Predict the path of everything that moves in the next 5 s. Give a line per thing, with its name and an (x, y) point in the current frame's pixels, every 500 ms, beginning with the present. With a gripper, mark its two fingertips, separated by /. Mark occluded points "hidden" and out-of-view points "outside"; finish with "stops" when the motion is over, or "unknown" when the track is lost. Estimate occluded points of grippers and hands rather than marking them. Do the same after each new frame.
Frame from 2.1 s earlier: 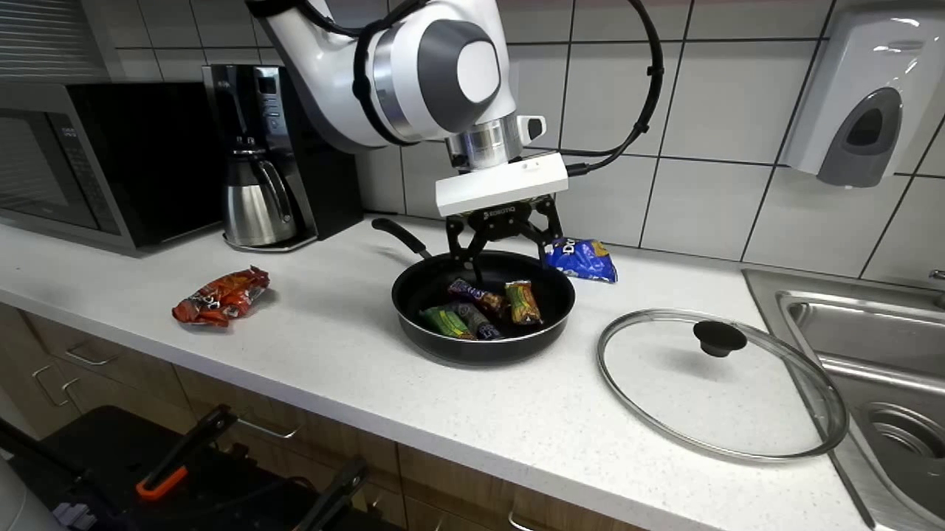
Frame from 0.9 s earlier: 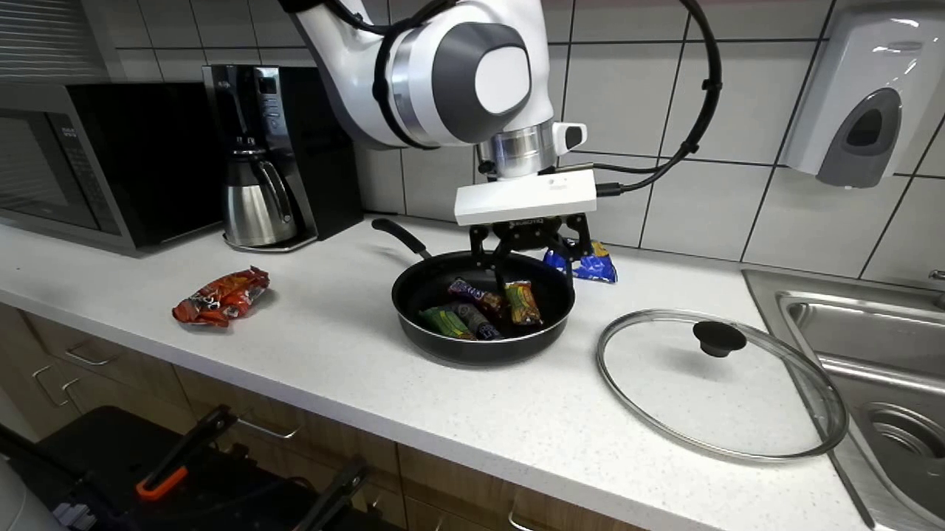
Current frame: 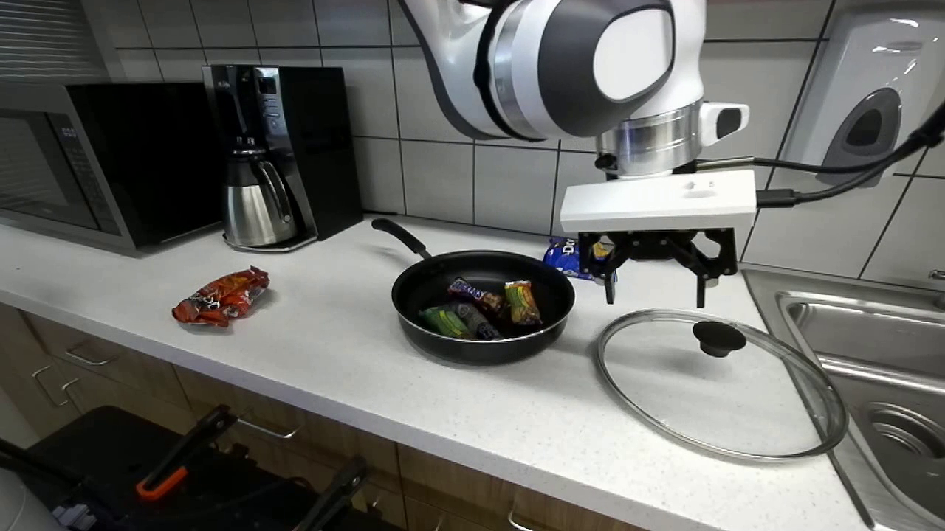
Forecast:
glass lid with black knob: (721, 383) (721, 383) (721, 383) (721, 383) (722, 383) (724, 383) (723, 377) (716, 349) (710, 309) (688, 273) (630, 253)
gripper: (698, 303)/(616, 301) (756, 325)/(666, 303) (774, 342)/(687, 317) (761, 348)/(681, 325) (761, 355)/(683, 333) (747, 355)/(694, 340) (747, 352)/(694, 339) (740, 321)/(688, 311) (737, 274)/(683, 270) (714, 234)/(660, 235) (651, 221)/(605, 223)

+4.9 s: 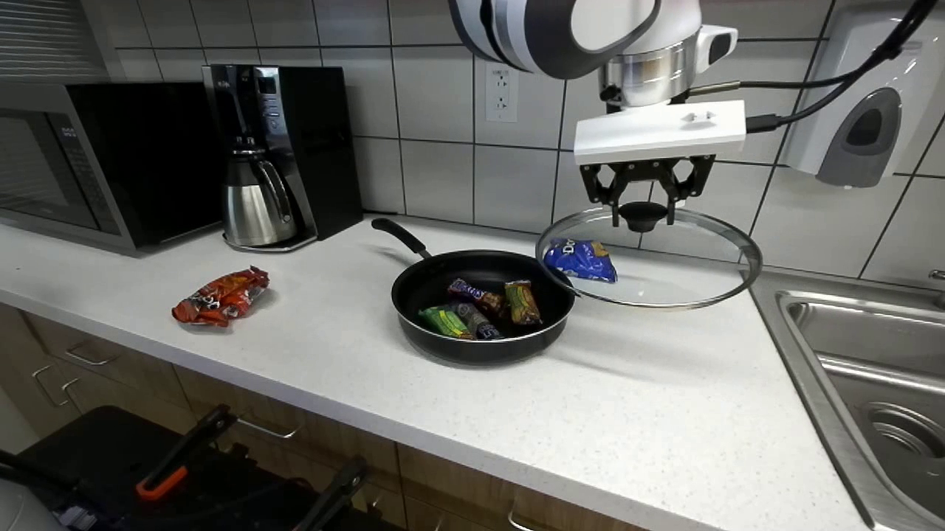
glass lid with black knob: (648, 255) (577, 252) (507, 264) (489, 277) (476, 286) (480, 287) (484, 289) (485, 289) (486, 289) (480, 288) (473, 286)
gripper: (668, 221)/(620, 224) (595, 216)/(553, 219) (520, 229)/(481, 235) (494, 248)/(456, 254) (496, 254)/(458, 258) (501, 256)/(463, 261) (505, 259)/(467, 263) (506, 258)/(468, 263) (506, 258)/(468, 264) (498, 254)/(460, 259) (493, 254)/(455, 258)

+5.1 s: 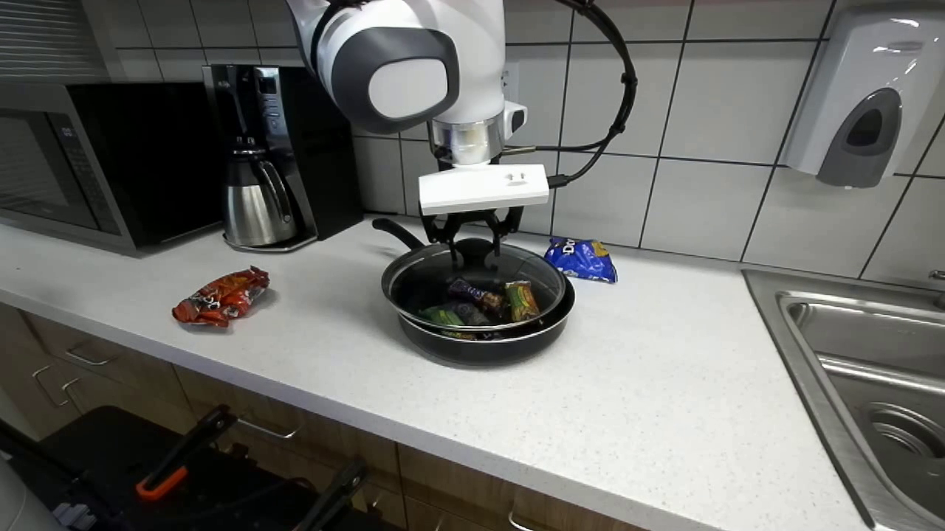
gripper: (493, 254)/(455, 259) (496, 255)/(458, 260) (501, 258)/(463, 263) (515, 238)/(458, 247) (516, 233)/(458, 243) (509, 235)/(451, 245) (495, 244)/(434, 251) (487, 260)/(424, 264) (473, 262)/(410, 263) (472, 265)/(409, 266) (450, 271)/(389, 265)

